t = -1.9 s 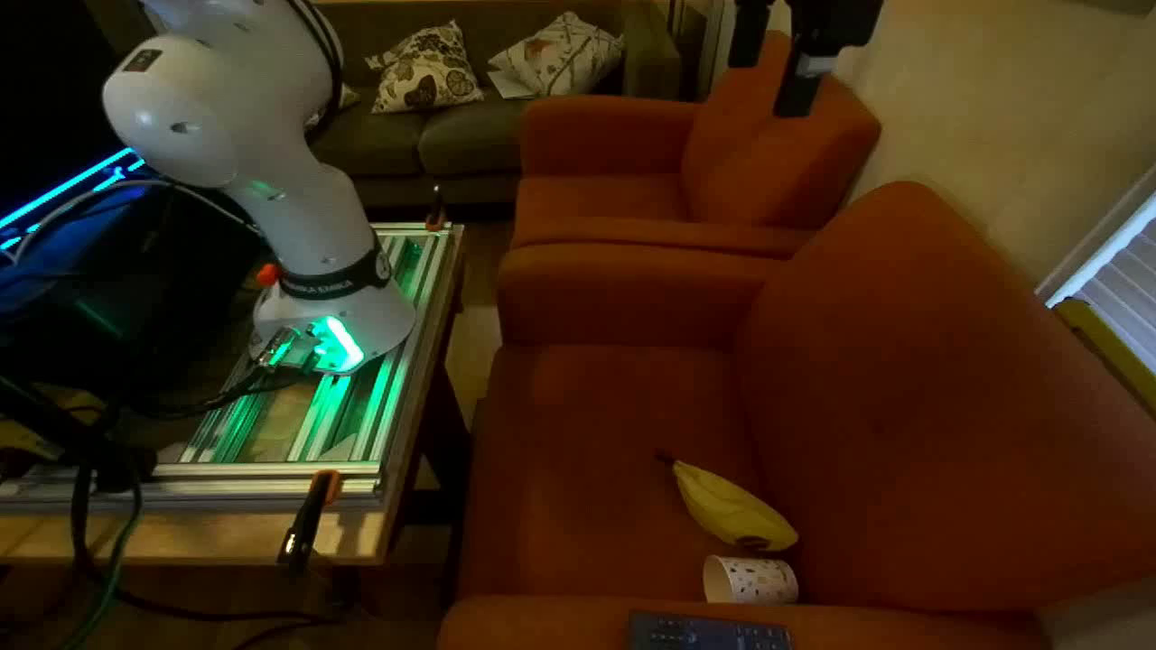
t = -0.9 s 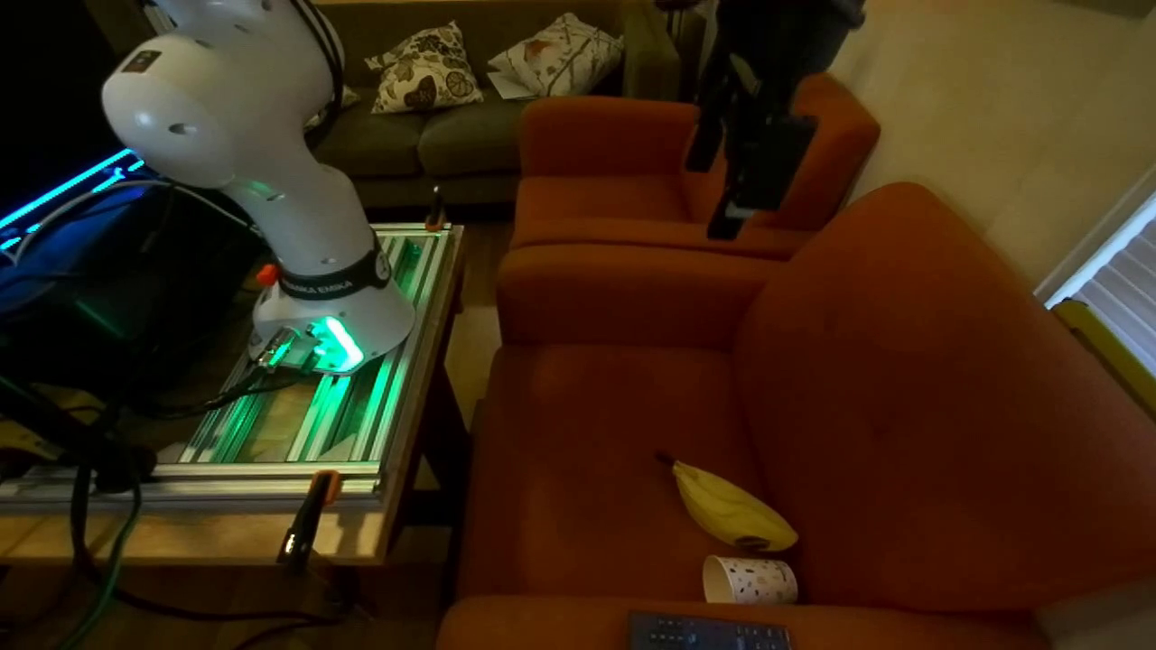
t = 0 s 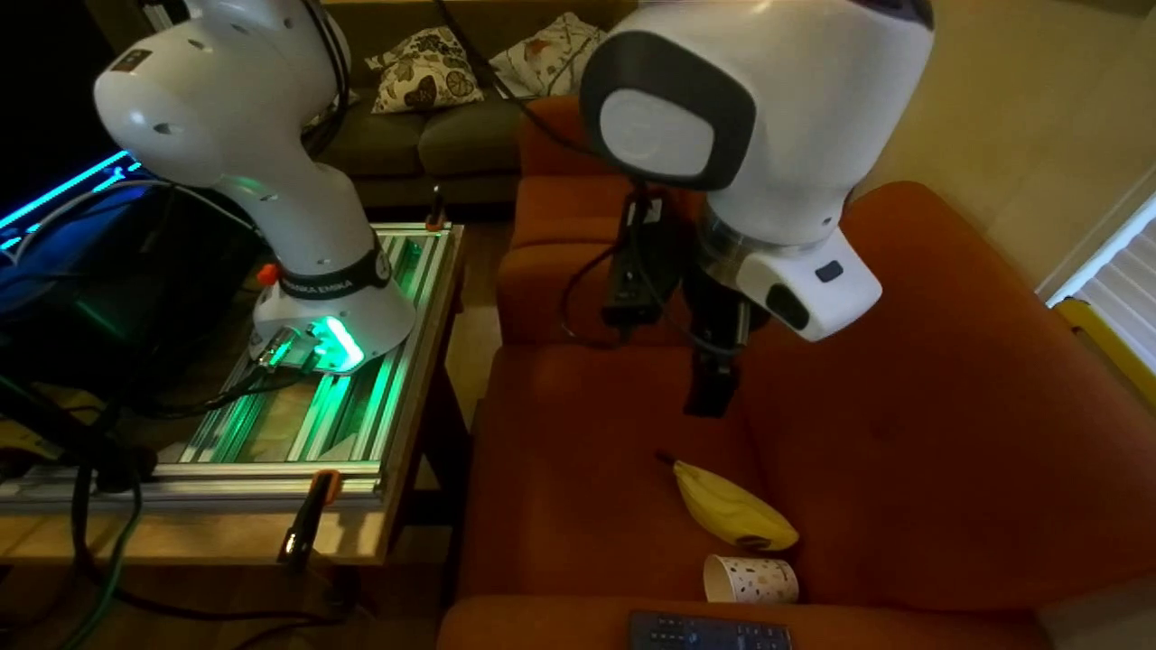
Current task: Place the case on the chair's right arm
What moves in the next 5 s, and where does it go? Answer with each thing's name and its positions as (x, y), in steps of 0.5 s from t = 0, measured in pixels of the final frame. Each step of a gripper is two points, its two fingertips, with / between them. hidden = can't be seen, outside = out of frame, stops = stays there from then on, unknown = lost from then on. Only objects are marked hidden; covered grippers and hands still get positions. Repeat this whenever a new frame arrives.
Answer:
yellow banana-shaped case: (730, 507) (730, 507) (730, 507) (730, 507) (730, 507) (730, 507) (730, 507) (730, 507) (732, 504) (734, 491) (736, 469)
gripper: (694, 412)/(697, 345) (678, 449)/(687, 384) (676, 445)/(684, 382) (695, 458)/(699, 402) (719, 489)/(724, 433) (719, 514)/(726, 459) (730, 529)/(733, 475) (733, 522)/(733, 493) (735, 509)/(735, 507) (739, 487)/(739, 485) (741, 464)/(741, 461)

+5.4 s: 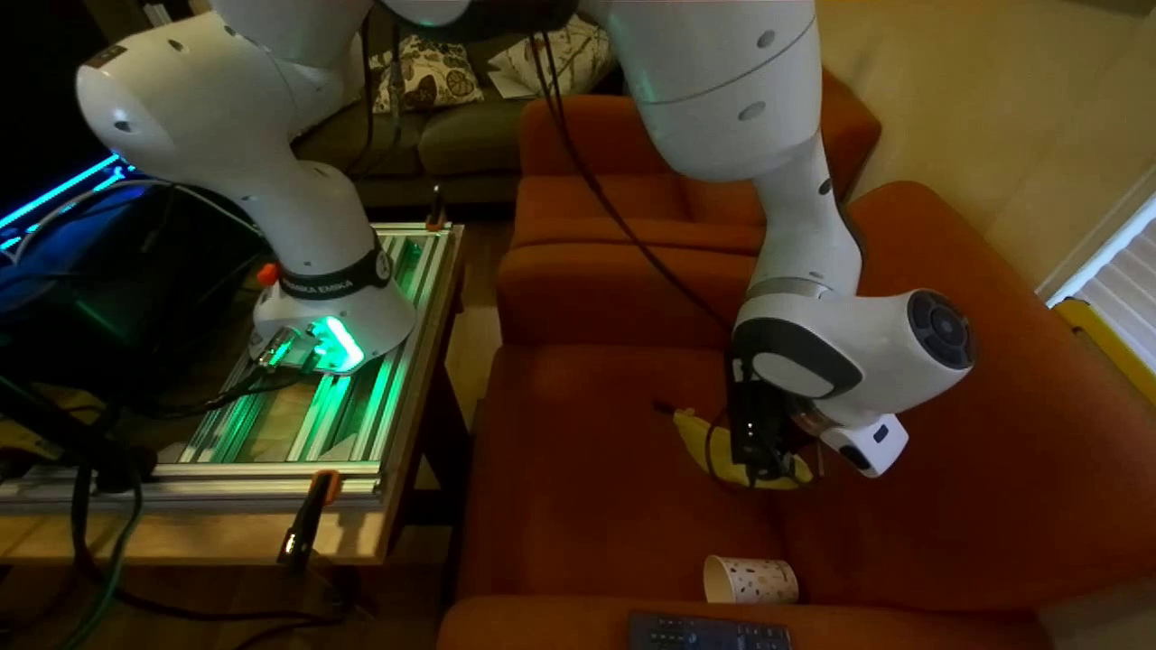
yellow banana-shaped case: (737, 451) (755, 466) (784, 493) (818, 534) (851, 580) (869, 606) (870, 610) (861, 604) (847, 594) (834, 584) (827, 580)
gripper: (745, 448)/(744, 446) (763, 460)/(762, 457) (792, 484)/(792, 481) (819, 513)/(819, 510) (851, 557)/(852, 553) (876, 602)/(877, 599) (893, 622)/(894, 618) (882, 619)/(883, 615) (897, 642)/(916, 600) (897, 648)/(932, 571) (876, 593)/(901, 520)

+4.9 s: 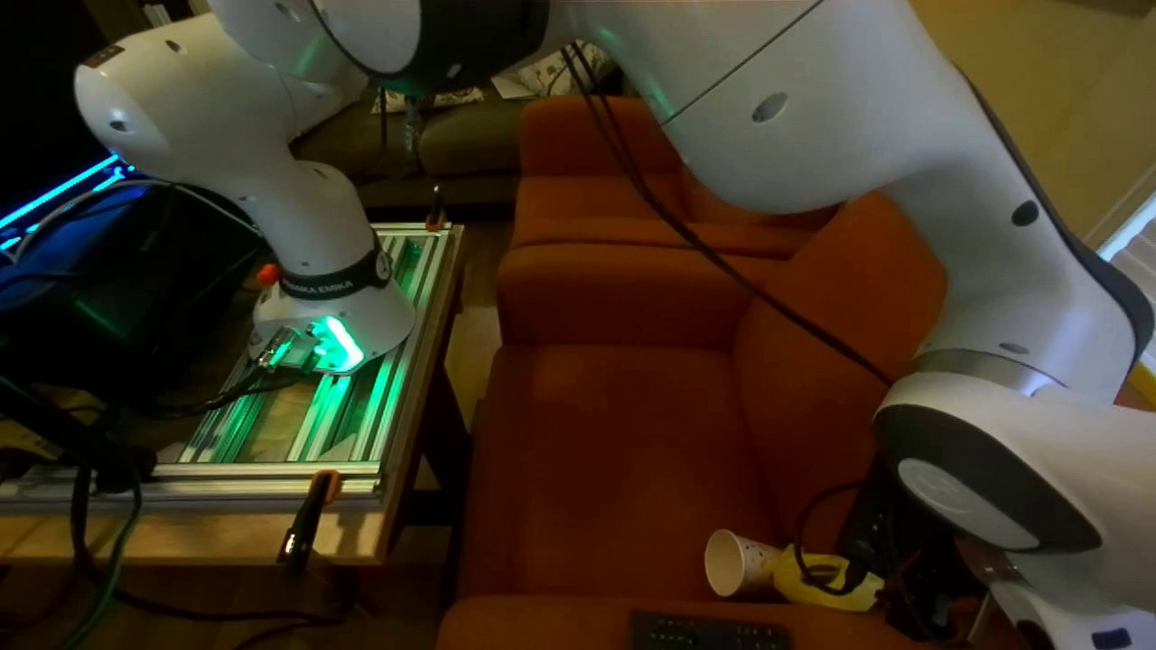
yellow banana-shaped case: (827, 580) (827, 580) (827, 580) (827, 580) (849, 588) (882, 601) (890, 612) (879, 619) stops
gripper: (884, 603)/(912, 529) (859, 602)/(875, 531) (862, 616)/(865, 564) (870, 600)/(871, 586) (886, 597)/(886, 589) (946, 621)/(945, 611) outside/(970, 643) outside outside outside/(911, 628) outside/(908, 609)

